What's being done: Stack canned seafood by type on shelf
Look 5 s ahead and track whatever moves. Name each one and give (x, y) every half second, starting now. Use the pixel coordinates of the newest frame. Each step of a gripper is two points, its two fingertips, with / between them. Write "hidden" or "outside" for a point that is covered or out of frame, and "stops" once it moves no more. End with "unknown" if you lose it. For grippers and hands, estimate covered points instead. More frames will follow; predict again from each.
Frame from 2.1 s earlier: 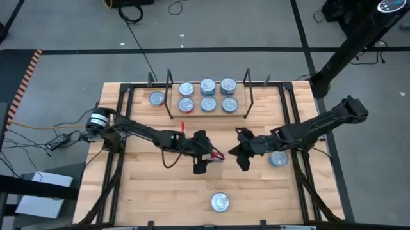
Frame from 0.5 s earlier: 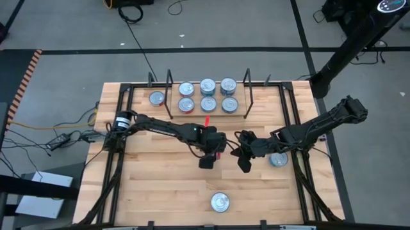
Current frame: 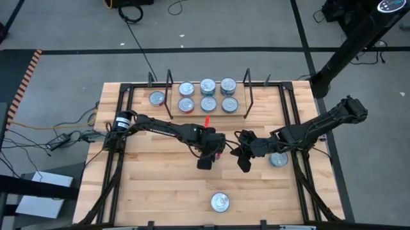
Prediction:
robot's left gripper: (212, 149)/(211, 156) (206, 132)/(205, 138) (199, 107)/(200, 113) (188, 80)/(190, 86) (186, 80)/(187, 86) (187, 80)/(188, 85) (186, 80)/(188, 85) (186, 82)/(188, 89) (185, 85)/(187, 92) stops
robot's right gripper: (231, 152)/(231, 152) (234, 152)/(234, 151) (243, 146)/(243, 145) (245, 145)/(245, 145) (244, 137)/(244, 137) (240, 135)/(240, 135) stops

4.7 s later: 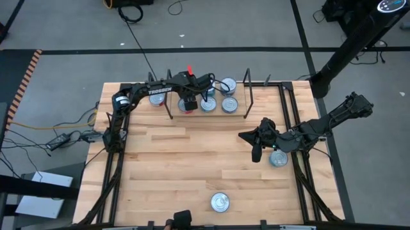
blue-labeled seafood can: (278, 158) (278, 158) (278, 158) (278, 158) (278, 158) (278, 158) (278, 158) (278, 158) (278, 158) (272, 158) (264, 158)
robot's left gripper: (187, 87)/(188, 94) (186, 86)/(187, 94) (191, 86)/(192, 89) (204, 86)/(204, 86) (204, 111)/(204, 111) (203, 139)/(203, 139) (203, 142)/(203, 142) (201, 144)/(201, 144) (201, 140)/(201, 140) stops
robot's right gripper: (239, 135)/(239, 134) (239, 135)/(239, 134) (239, 135)/(239, 134) (239, 135)/(239, 134) (234, 135)/(234, 135) (236, 138)/(236, 137) (238, 153)/(238, 153) (268, 155)/(269, 155) (277, 155)/(277, 154) (257, 155)/(258, 155) (263, 154)/(263, 154)

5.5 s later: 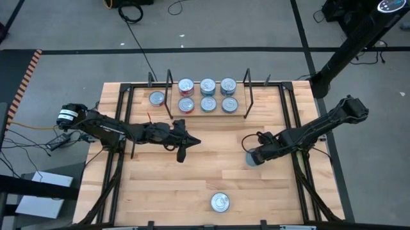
blue-labeled seafood can: (255, 158) (246, 157) (237, 157) (235, 157) (232, 157) (222, 157) (217, 157) (216, 157) (212, 156) (208, 155) (207, 155)
robot's left gripper: (201, 142)/(201, 142) (200, 142)/(200, 142) (202, 144)/(202, 144) (207, 146)/(207, 146) stops
robot's right gripper: (265, 156)/(265, 156) (254, 158)/(254, 158) (242, 151)/(242, 151) (247, 154)/(248, 153) (249, 156)/(249, 156) (227, 164)/(227, 164) (225, 164)/(226, 164) (228, 160)/(228, 160) (215, 164)/(215, 164) stops

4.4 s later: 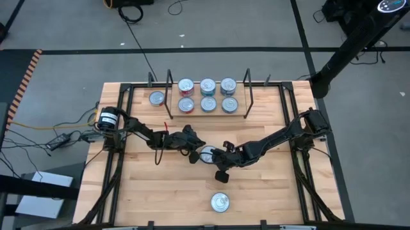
blue-labeled seafood can: (208, 155) (207, 155) (205, 155) (204, 155) (203, 154) (202, 153) (206, 154) (208, 152) (207, 148) (204, 143) (205, 144)
robot's left gripper: (206, 143)/(206, 143) (207, 145)/(207, 145) (205, 150)/(205, 150) (204, 152)/(204, 152) (204, 153)/(204, 153) (202, 152)/(202, 152) (193, 149)/(193, 149) (199, 148)/(199, 148) (199, 145)/(200, 149) stops
robot's right gripper: (214, 163)/(215, 163) (213, 165)/(213, 164) (210, 164)/(210, 164) (207, 160)/(207, 159) (205, 155)/(205, 155) (205, 155)/(205, 155) (206, 154)/(207, 154) (209, 155)/(210, 155) (208, 153)/(210, 149) (203, 146)/(206, 136) (208, 150)/(209, 141)

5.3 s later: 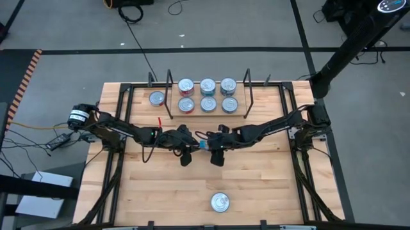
blue-labeled seafood can: (205, 143) (202, 136) (210, 128) (211, 130) (210, 133) (212, 133) (211, 139) (210, 151) (211, 157) stops
robot's left gripper: (199, 144)/(200, 149) (199, 144)/(200, 149) (199, 143)/(200, 148) (199, 143)/(200, 147) (199, 143)/(200, 147) (199, 143)/(200, 147) (199, 142)/(200, 146) (199, 142)/(200, 146) (200, 143)/(201, 143) (194, 143)/(194, 143) (202, 145)/(202, 145)
robot's right gripper: (209, 150)/(210, 143) (209, 143)/(210, 138) (209, 140)/(210, 139) (211, 126)/(211, 126) (211, 133)/(211, 133) (214, 134)/(215, 133) (214, 139)/(214, 139) (213, 158)/(213, 157) (208, 166)/(208, 166) (210, 169)/(210, 168) (219, 171)/(219, 171)

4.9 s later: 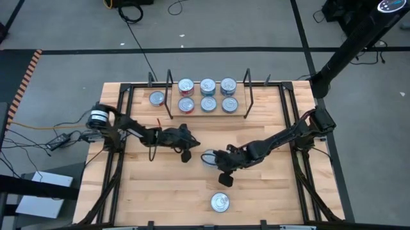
robot's left gripper: (200, 144)/(200, 144) (209, 148)/(209, 148) (209, 151)/(209, 151) (208, 154)/(208, 154) (209, 153)/(209, 153) (209, 154)/(209, 154) (209, 154)/(209, 155) (209, 155)/(209, 155) (209, 156)/(209, 156) (205, 149)/(205, 149) (200, 145)/(200, 145)
robot's right gripper: (218, 169)/(218, 169) (216, 166)/(216, 166) (213, 160)/(214, 160) (215, 172)/(215, 171) (215, 170)/(215, 170) (214, 173)/(214, 172) (209, 171)/(210, 171) (205, 166)/(205, 166) (203, 162)/(203, 162) (203, 161)/(203, 160) (200, 163)/(201, 160)

